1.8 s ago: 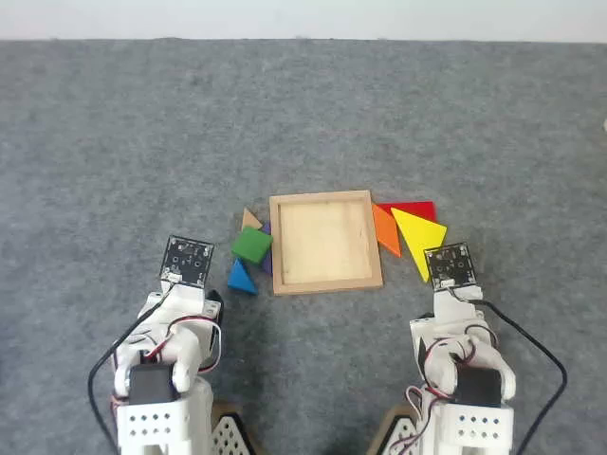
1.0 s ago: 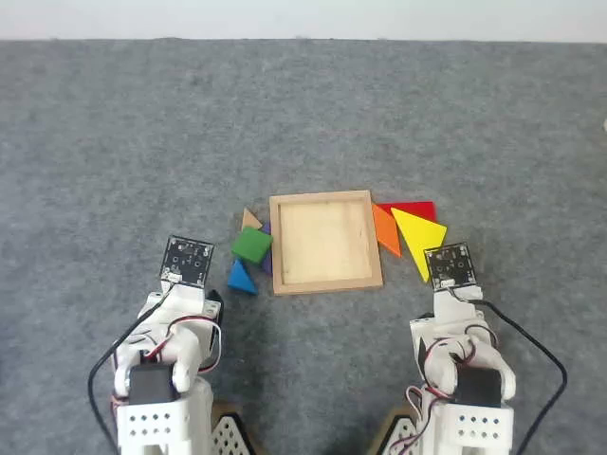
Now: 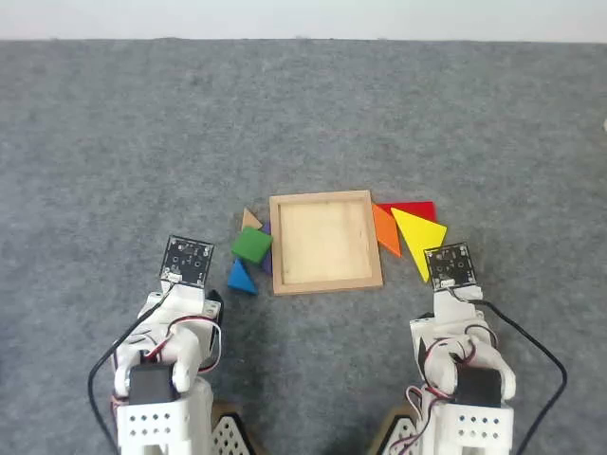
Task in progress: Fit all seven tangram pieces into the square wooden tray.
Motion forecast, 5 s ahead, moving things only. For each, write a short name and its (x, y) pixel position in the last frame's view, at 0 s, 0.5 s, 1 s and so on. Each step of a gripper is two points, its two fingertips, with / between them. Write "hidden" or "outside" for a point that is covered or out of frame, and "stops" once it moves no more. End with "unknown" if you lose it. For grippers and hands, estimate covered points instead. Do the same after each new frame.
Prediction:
large yellow triangle: (421, 238) (421, 238) (421, 238) (421, 238) (421, 238) (421, 238) (421, 238) (421, 238) (425, 238) (427, 255) (433, 264)
large red triangle: (414, 219) (414, 219) (414, 219) (414, 219) (414, 219) (414, 219) (414, 219) (414, 219) (412, 219) (406, 208) (405, 204)
left gripper: (184, 286)/(212, 291) (184, 286)/(212, 291) (184, 286)/(212, 291) (184, 286)/(212, 291) (186, 284)/(213, 290) (191, 278)/(215, 286) (183, 269)/(209, 278) (182, 258)/(227, 264) (175, 260)/(226, 264) stops
right gripper: (427, 312)/(446, 308) (427, 312)/(446, 308) (427, 312)/(446, 308) (427, 312)/(446, 308) (427, 309)/(445, 305) (428, 302)/(443, 297) (425, 282)/(439, 277) (413, 232)/(428, 226) (411, 231)/(426, 224) (414, 232)/(430, 226) (423, 239)/(438, 235)

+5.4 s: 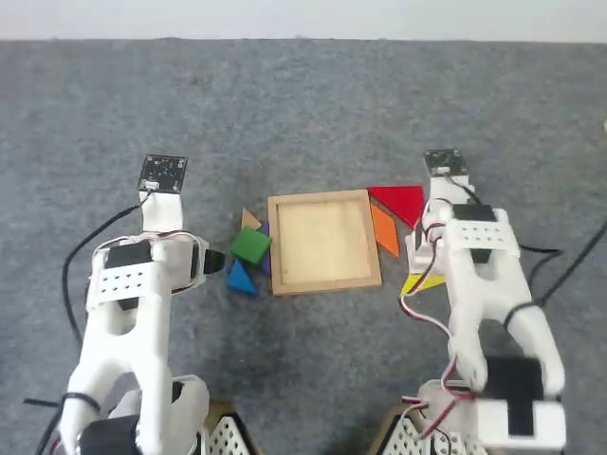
large yellow triangle: (437, 268) (434, 271) (422, 289) (415, 314) (408, 335) (414, 338) (417, 340) (417, 340) (417, 340) (416, 339) (412, 340)
right gripper: (430, 246)/(444, 244) (418, 252)/(432, 250) (409, 262)/(423, 259) (414, 266)/(429, 263) (418, 282)/(432, 279) (444, 278)/(458, 278) (453, 286)/(465, 285) (425, 317)/(434, 308) (414, 336)/(428, 315) (430, 297)/(445, 280) (441, 264)/(459, 249)

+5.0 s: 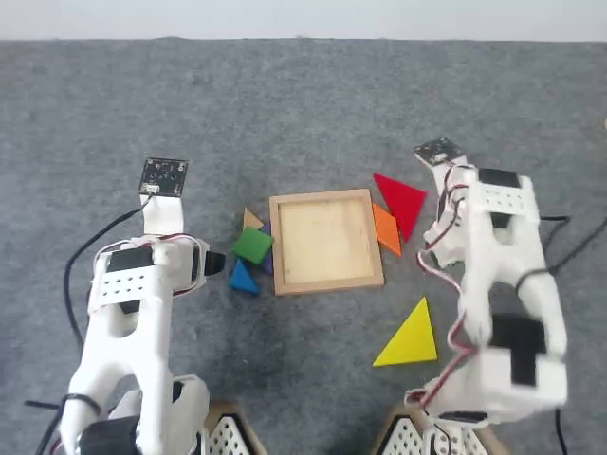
large yellow triangle: (412, 340) (412, 340) (412, 340) (432, 275) (432, 275) (432, 275) (432, 275) (433, 275) (435, 274) (444, 266) (458, 254)
right gripper: (442, 262)/(460, 246) (402, 355)/(419, 327) (400, 361)/(419, 328) (437, 267)/(462, 246) (432, 252)/(463, 257) (427, 257)/(454, 271) (420, 258)/(448, 274) (416, 262)/(446, 277) (416, 263)/(448, 276) (425, 262)/(458, 271) (441, 260)/(472, 265)

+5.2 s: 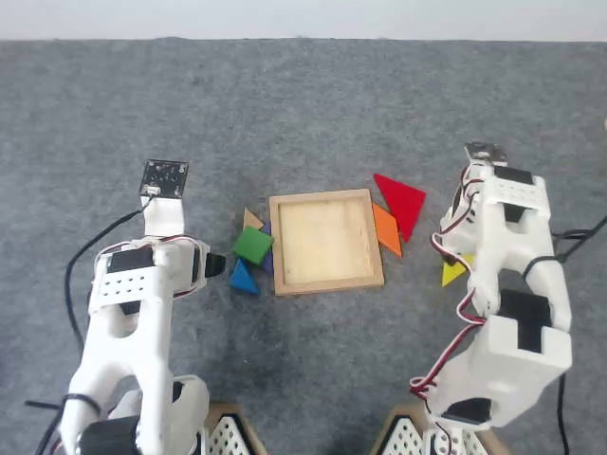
large yellow triangle: (463, 249) (460, 246) (456, 244) (423, 232) (349, 224) (308, 222) (297, 232) (296, 237) (295, 240) (293, 243) (292, 245)
right gripper: (447, 260)/(477, 263) (437, 251)/(468, 253) (435, 248)/(463, 251) (403, 237)/(431, 236) (334, 233)/(359, 225) (294, 232)/(319, 224) (284, 240)/(309, 234) (282, 243)/(306, 237) (279, 245)/(302, 238) (277, 246)/(298, 240) (274, 246)/(294, 241)

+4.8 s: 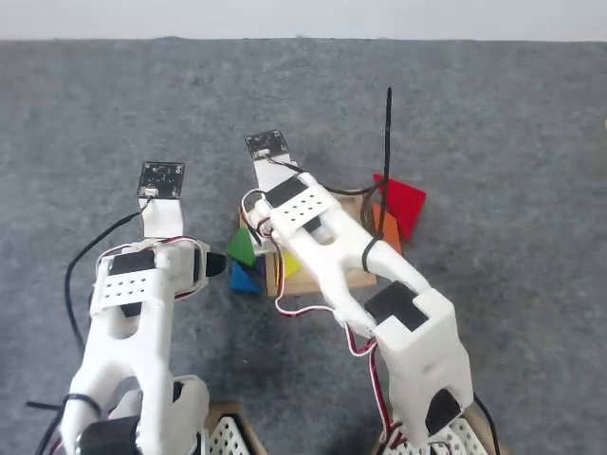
large red triangle: (402, 203) (402, 203) (402, 203) (402, 203) (402, 203) (406, 203) (411, 203) (417, 204) (423, 205) stops
orange parallelogram: (387, 228) (387, 228) (387, 228) (387, 228) (387, 230) (385, 239) (383, 245) stops
green square: (246, 246) (237, 246) (229, 246) stops
right gripper: (275, 246)/(295, 241) (262, 250)/(282, 243) (261, 243)/(280, 235) (341, 216)/(360, 208) (387, 212)/(407, 201) (386, 218)/(406, 206) (393, 216)/(412, 206) (402, 212)/(421, 205) (412, 208)/(430, 204) (352, 211)/(371, 208) (405, 208)/(424, 201)

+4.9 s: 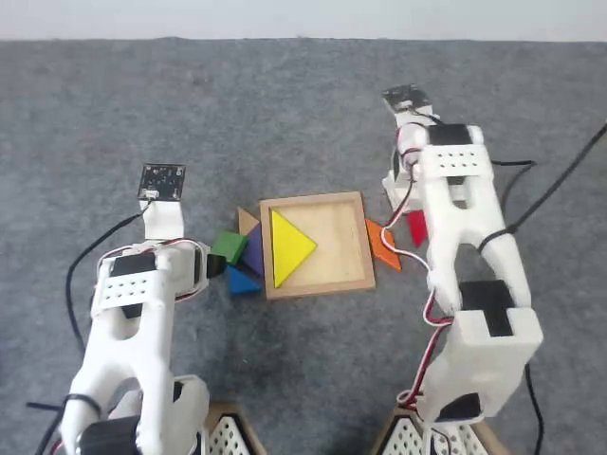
right gripper: (405, 206)/(424, 199) (407, 216)/(425, 209) (406, 224)/(424, 216) (407, 222)/(425, 213) (406, 217)/(424, 208) (405, 219)/(425, 210) (403, 218)/(426, 210) (395, 220)/(419, 211) (393, 224)/(418, 216) (393, 221)/(422, 216) (389, 209)/(424, 203)

